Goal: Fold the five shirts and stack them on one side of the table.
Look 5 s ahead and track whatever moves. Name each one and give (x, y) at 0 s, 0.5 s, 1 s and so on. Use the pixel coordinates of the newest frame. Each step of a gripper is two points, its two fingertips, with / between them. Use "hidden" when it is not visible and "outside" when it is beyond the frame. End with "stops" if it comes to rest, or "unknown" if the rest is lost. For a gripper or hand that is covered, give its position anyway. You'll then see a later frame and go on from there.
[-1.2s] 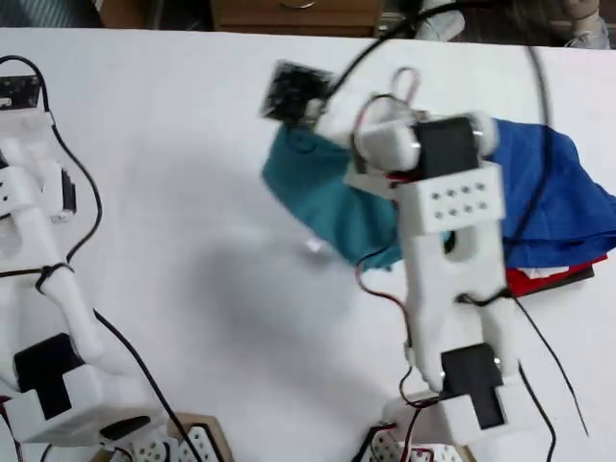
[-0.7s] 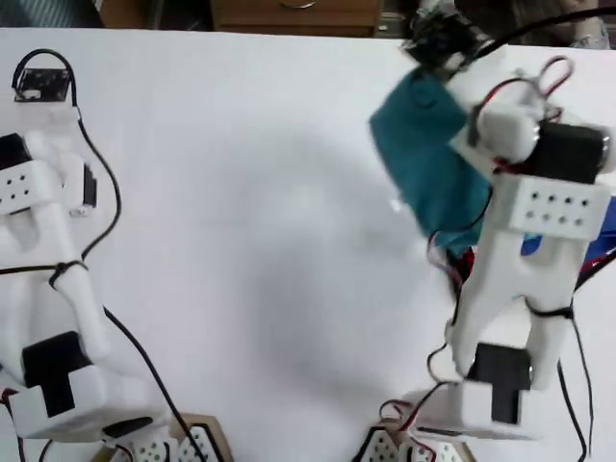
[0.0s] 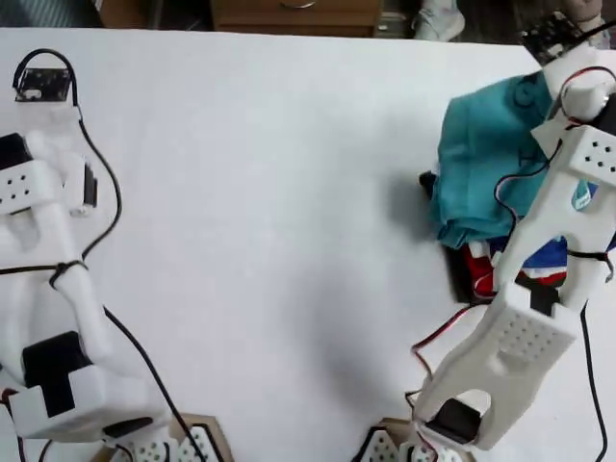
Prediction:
teal shirt: (513, 160) (514, 166) (516, 172) stops
left gripper: (52, 172)/(64, 172) (52, 172)/(64, 172) (52, 172)/(64, 172) (52, 172)/(64, 172) (52, 172)/(64, 172) (53, 173)/(64, 173) (53, 173)/(64, 173) (110, 279)/(122, 281) (142, 321)/(154, 323) stops
right gripper: (547, 132)/(555, 125) (546, 141)/(557, 135) (545, 150)/(558, 145) (523, 133)/(542, 128) (507, 134)/(528, 129) (498, 162)/(516, 157) (490, 191)/(504, 184) (469, 292)/(481, 288) (460, 329)/(472, 329) (457, 329)/(469, 331) (455, 330)/(467, 333)

